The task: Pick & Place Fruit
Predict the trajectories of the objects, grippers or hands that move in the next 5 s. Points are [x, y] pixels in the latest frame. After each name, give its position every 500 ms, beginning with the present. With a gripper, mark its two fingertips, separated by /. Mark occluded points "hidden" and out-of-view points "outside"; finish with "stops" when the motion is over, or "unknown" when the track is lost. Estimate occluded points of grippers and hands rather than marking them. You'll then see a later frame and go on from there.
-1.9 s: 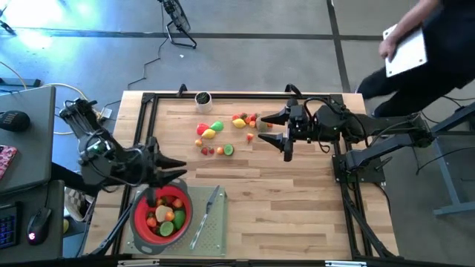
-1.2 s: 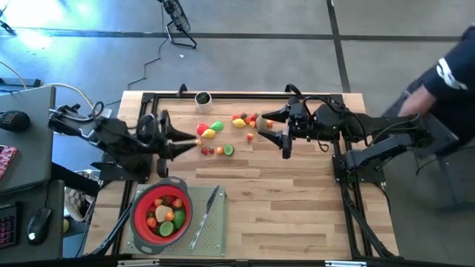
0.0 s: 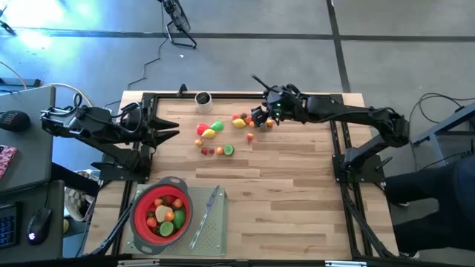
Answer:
brown kiwi: [261, 123] [261, 123] [261, 123] [261, 123] [259, 124] [256, 124] [255, 125] [254, 126] [254, 121] [253, 105] [252, 103]
robot's left gripper: [180, 125]/[180, 131] [180, 124]/[180, 129] [180, 122]/[180, 128] [180, 121]/[180, 126] [179, 121]/[180, 126] [179, 121]/[180, 126] [179, 121]/[180, 126] [179, 121]/[180, 126] [179, 121]/[180, 126] [180, 118]/[181, 123] [179, 112]/[180, 117]
robot's right gripper: [252, 110]/[262, 104] [260, 115]/[273, 108] [265, 118]/[276, 111] [260, 129]/[269, 120] [257, 133]/[265, 123] [254, 132]/[262, 122] [254, 132]/[260, 124] [254, 133]/[259, 127] [253, 128]/[258, 122] [253, 110]/[257, 103] [250, 114]/[253, 106]

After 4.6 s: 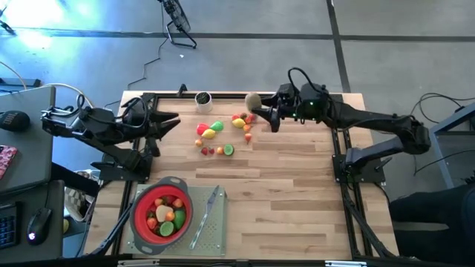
brown kiwi: [253, 102] [252, 104] [250, 106] [249, 109] [247, 115] [245, 120] [237, 131] [226, 142] [211, 145] stops
robot's left gripper: [179, 114]/[181, 120] [181, 115]/[183, 120] [182, 114]/[186, 126] [188, 115]/[194, 133] [193, 116]/[199, 133] [200, 119]/[205, 137] [203, 124]/[207, 142] [205, 130]/[206, 149] [208, 135]/[207, 154] [216, 137]/[216, 156] [219, 137]/[220, 156]
robot's right gripper: [252, 110]/[256, 102] [250, 114]/[252, 106] [249, 115]/[252, 106] [249, 115]/[252, 106] [249, 117]/[250, 107] [248, 127]/[247, 116] [238, 142]/[237, 130] [228, 149]/[229, 136] [213, 156]/[214, 141] stops

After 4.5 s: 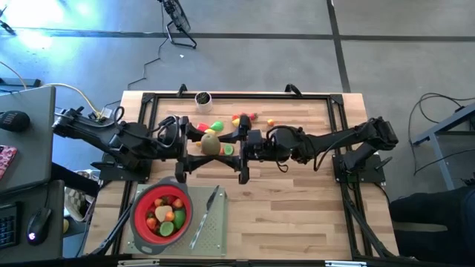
brown kiwi: [211, 145] [210, 146] [210, 147] [210, 142] [211, 138] [205, 145] [190, 159] [176, 174] [163, 184] [159, 203] [161, 212]
robot's left gripper: [216, 137]/[216, 156] [219, 137]/[220, 156] [219, 139]/[220, 154] [219, 136]/[219, 151] [218, 135]/[218, 150] [217, 135]/[218, 150] [199, 138]/[194, 154] [186, 173]/[178, 183] [166, 183]/[166, 191] [157, 207]/[157, 217] [161, 216]/[161, 225]
robot's right gripper: [212, 155]/[213, 141] [212, 156]/[213, 142] [212, 156]/[213, 142] [215, 147]/[215, 132] [215, 147]/[216, 132] [216, 154]/[215, 132] [228, 146]/[229, 123] [228, 140]/[230, 118] [227, 136]/[230, 115] stops

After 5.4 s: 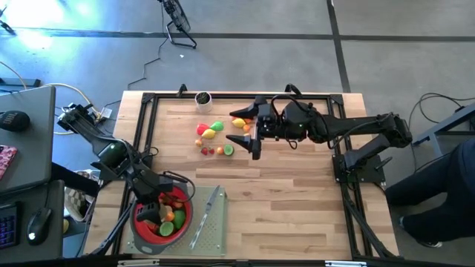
brown kiwi: [160, 212] [160, 212] [160, 212] [160, 212] [160, 211] [160, 211] [160, 212] [160, 213] [158, 219] [157, 224] [157, 224]
robot's right gripper: [227, 135]/[231, 114] [230, 149]/[228, 127] stops

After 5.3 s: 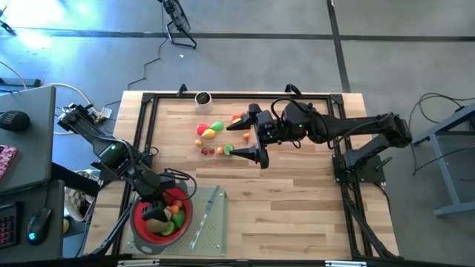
robot's left gripper: [165, 208]/[166, 222] [176, 203]/[177, 217] [179, 185]/[178, 197] [182, 163]/[176, 177] [183, 145]/[177, 163] [186, 138]/[185, 156] [182, 125]/[186, 143] [157, 99]/[166, 114] [153, 97]/[163, 112] [150, 95]/[159, 111] [144, 89]/[155, 102]
robot's right gripper: [230, 151]/[228, 129] [230, 151]/[228, 129] [230, 151]/[228, 129] [231, 152]/[228, 130] [230, 150]/[228, 131] [230, 150]/[228, 131] [230, 147]/[227, 128] [228, 135]/[228, 113] [235, 99]/[249, 84] [247, 86]/[262, 79] [263, 89]/[278, 84]

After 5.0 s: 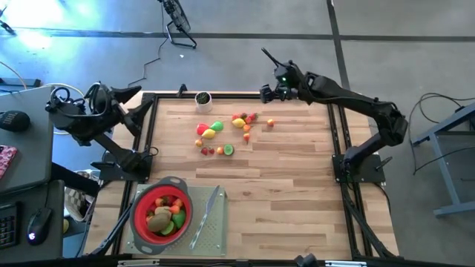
robot's right gripper: [263, 89]/[278, 84] [262, 111]/[275, 105] [265, 125]/[277, 118] [265, 126]/[277, 118] [263, 124]/[274, 117] [264, 125]/[276, 117] [264, 125]/[276, 118] [264, 127]/[275, 118] [265, 128]/[274, 120] [267, 126]/[273, 122] [269, 125]/[272, 122]

